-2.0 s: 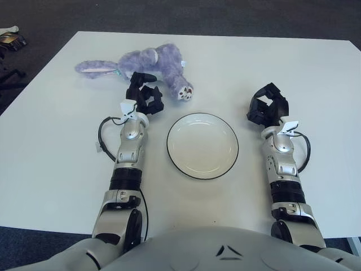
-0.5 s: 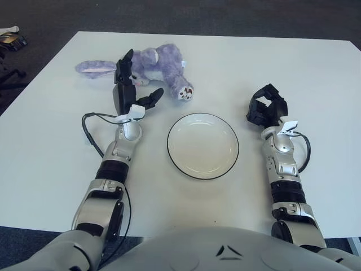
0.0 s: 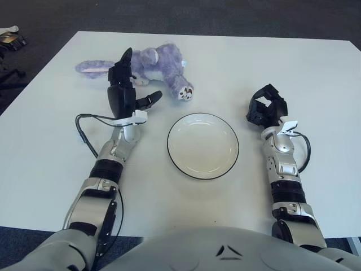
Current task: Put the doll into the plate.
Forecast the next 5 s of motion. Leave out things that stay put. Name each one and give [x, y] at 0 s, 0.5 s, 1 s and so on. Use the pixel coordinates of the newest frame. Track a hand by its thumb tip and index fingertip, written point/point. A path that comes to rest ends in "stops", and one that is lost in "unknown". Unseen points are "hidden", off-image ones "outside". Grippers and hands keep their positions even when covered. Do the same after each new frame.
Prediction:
hand on the left: [161, 92]/[131, 48] [153, 83]/[130, 33] [145, 84]/[128, 30] [143, 85]/[130, 30] [142, 85]/[136, 30] [145, 89]/[144, 37] [143, 86]/[146, 33] [138, 80]/[137, 26] [135, 78]/[134, 27] [134, 79]/[133, 32] [136, 86]/[139, 43]

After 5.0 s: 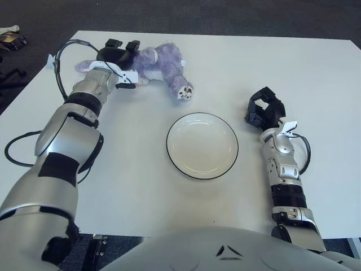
purple plush bunny: [149, 67] [151, 67] [155, 68] [158, 68] [159, 69] stops
hand on the left: [136, 86]/[139, 43] [142, 90]/[146, 51] [144, 90]/[151, 52] [152, 87]/[154, 49] [156, 84]/[153, 46] [156, 83]/[150, 43] [156, 83]/[150, 39] [157, 87]/[153, 44] [157, 90]/[156, 53] stops

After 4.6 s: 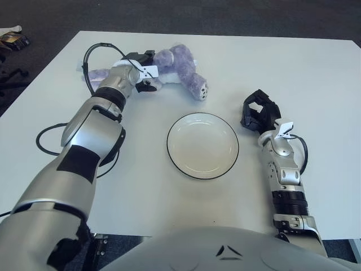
purple plush bunny: [162, 70] [162, 70] [161, 70] [161, 69] [160, 70] [160, 71] [160, 71] [161, 72] [164, 72] [169, 73] [174, 73]
hand on the left: [157, 89]/[155, 54] [157, 88]/[155, 53] [158, 86]/[154, 52] [158, 86]/[153, 52] [156, 85]/[151, 53] [154, 84]/[149, 54] [154, 83]/[149, 55] [155, 83]/[150, 55] [157, 82]/[153, 55] [162, 81]/[158, 54] [166, 80]/[164, 53]
hand on the right: [245, 104]/[247, 101] [245, 104]/[247, 101] [245, 104]/[247, 101] [245, 104]/[247, 101] [245, 104]/[246, 101] [245, 104]/[246, 101] [245, 104]/[246, 101] [245, 104]/[246, 101] [244, 102]/[246, 99] [242, 97]/[246, 94] [240, 93]/[245, 88]

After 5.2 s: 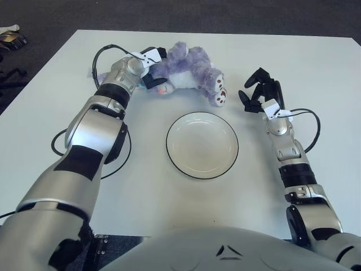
purple plush bunny: [176, 73] [181, 72] [188, 70] [192, 67] [196, 64] [197, 63] [200, 62] [201, 65] [203, 68] [204, 70] [204, 71]
hand on the left: [168, 80]/[166, 53] [171, 76]/[171, 49] [178, 75]/[178, 47] [181, 72]/[182, 44] [184, 69]/[183, 42] [184, 69]/[183, 42] [186, 67]/[184, 41] [187, 70]/[186, 45] [188, 72]/[189, 48] [188, 74]/[190, 51] [189, 75]/[190, 53]
hand on the right: [239, 91]/[245, 86] [236, 85]/[245, 76] [238, 84]/[246, 61] [240, 86]/[246, 55] [242, 88]/[242, 51] [243, 88]/[247, 46] [245, 88]/[249, 40] [247, 88]/[246, 35] [247, 85]/[243, 33] [243, 84]/[237, 33] [237, 84]/[231, 31]

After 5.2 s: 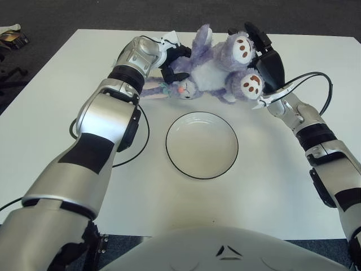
purple plush bunny: [204, 72] [201, 72] [201, 73] [201, 73] [202, 72] [203, 71] [203, 70] [205, 70] [208, 70] [211, 72] [213, 73]
hand on the left: [190, 75]/[191, 54] [191, 74]/[191, 51] [191, 73]/[191, 51] [192, 73]/[191, 51] [192, 74]/[191, 52] [192, 74]/[193, 53] [193, 74]/[194, 53] [194, 73]/[197, 53] [194, 69]/[198, 51] [192, 53]/[197, 42] [189, 38]/[191, 22]
hand on the right: [234, 85]/[228, 30] [227, 89]/[224, 31] [221, 92]/[221, 34] [216, 91]/[218, 33] [214, 90]/[216, 37] [214, 88]/[218, 42] [216, 85]/[220, 45] [219, 83]/[223, 47] [222, 81]/[226, 48] [226, 79]/[231, 50] [229, 77]/[235, 51]

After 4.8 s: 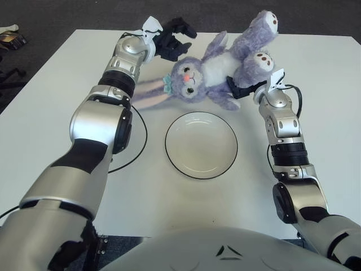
purple plush bunny: [213, 73] [214, 73] [215, 73] [217, 70] [221, 65] [228, 62] [228, 69] [228, 80] [227, 90] [224, 99] [220, 107]
hand on the left: [191, 44]/[196, 36] [186, 29]/[184, 2] [163, 5]/[138, 0] [147, 14]/[122, 0] [131, 23]/[107, 0] [125, 31]/[107, 8] [125, 33]/[112, 16] [121, 33]/[115, 20] [119, 36]/[117, 23] [120, 40]/[119, 22] [122, 39]/[121, 16]
hand on the right: [228, 77]/[234, 51] [231, 76]/[236, 51] [232, 76]/[237, 51] [235, 72]/[241, 47] [240, 68]/[247, 43] [247, 66]/[254, 41] [250, 71]/[255, 46] [251, 80]/[256, 55] [251, 90]/[254, 64] [249, 99]/[251, 74] [245, 106]/[248, 82]

